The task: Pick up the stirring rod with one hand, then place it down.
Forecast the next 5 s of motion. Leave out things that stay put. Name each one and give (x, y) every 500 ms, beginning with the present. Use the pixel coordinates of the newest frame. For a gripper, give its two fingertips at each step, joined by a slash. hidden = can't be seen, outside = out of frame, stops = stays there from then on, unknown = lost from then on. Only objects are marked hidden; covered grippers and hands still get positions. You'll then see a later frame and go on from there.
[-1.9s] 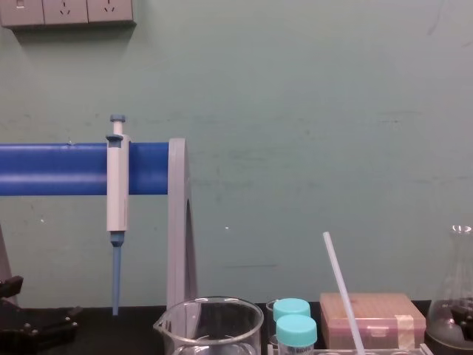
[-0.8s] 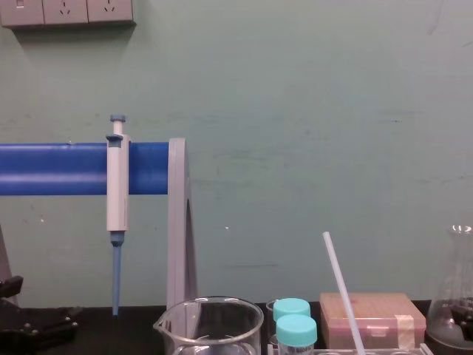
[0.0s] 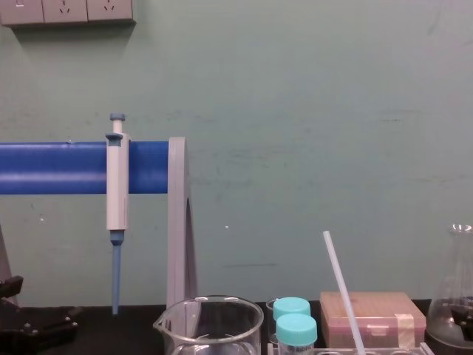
white translucent stirring rod: (355, 331) (355, 331) (355, 331) (355, 331) (355, 331) (355, 331) (355, 331) (355, 331) (354, 330) (353, 322) (351, 291)
right black gripper: (453, 312)/(472, 303) (450, 297)/(472, 288) (408, 263)/(447, 255) (351, 252)/(399, 246) (309, 264)/(356, 261) (303, 274)/(352, 269) (304, 276)/(348, 272) (312, 275)/(339, 272) (322, 274)/(332, 272) (325, 267)/(332, 266) (327, 238)/(335, 236)

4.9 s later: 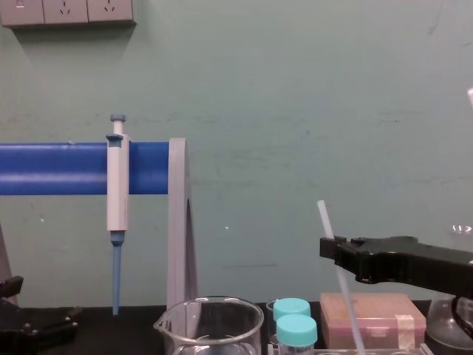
white translucent stirring rod: (347, 301) (367, 251) (387, 200) (403, 160) (401, 163) (397, 165) (395, 168) (394, 168) (395, 168) (396, 171) (396, 178)
right black gripper: (322, 248)/(330, 246) (347, 197)/(355, 196) (371, 146)/(379, 146) (390, 106)/(398, 106) (387, 109)/(395, 109) (383, 112)/(392, 112) (380, 114)/(389, 114) (379, 114)/(388, 114) (380, 114)/(389, 114) (381, 117)/(390, 117) (381, 125)/(390, 124)

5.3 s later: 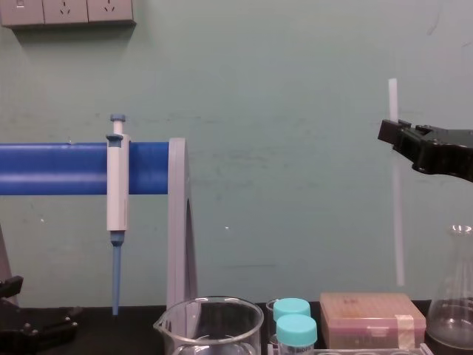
white translucent stirring rod: (397, 182) (394, 181) (383, 224) (371, 243) (363, 264) (361, 287) (361, 306) (357, 317) (350, 322) (348, 329) (348, 329)
right black gripper: (381, 129)/(390, 129) (380, 128)/(389, 128) (367, 167)/(376, 167) (355, 184)/(365, 184) (347, 205)/(357, 205) (345, 229)/(354, 228) (343, 249)/(353, 248) (339, 261)/(353, 259) (329, 261)/(357, 255) (321, 262)/(365, 254) (401, 248)/(456, 239)

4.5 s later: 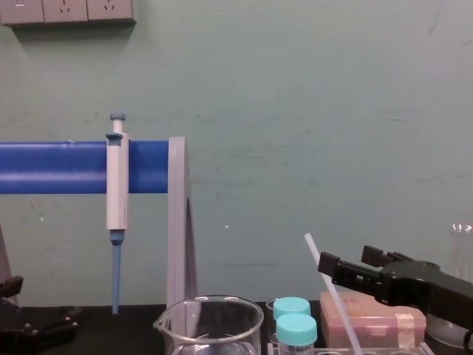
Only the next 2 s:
right black gripper: (321, 262)/(365, 254) (401, 248)/(456, 239) (413, 279)/(470, 268) stops

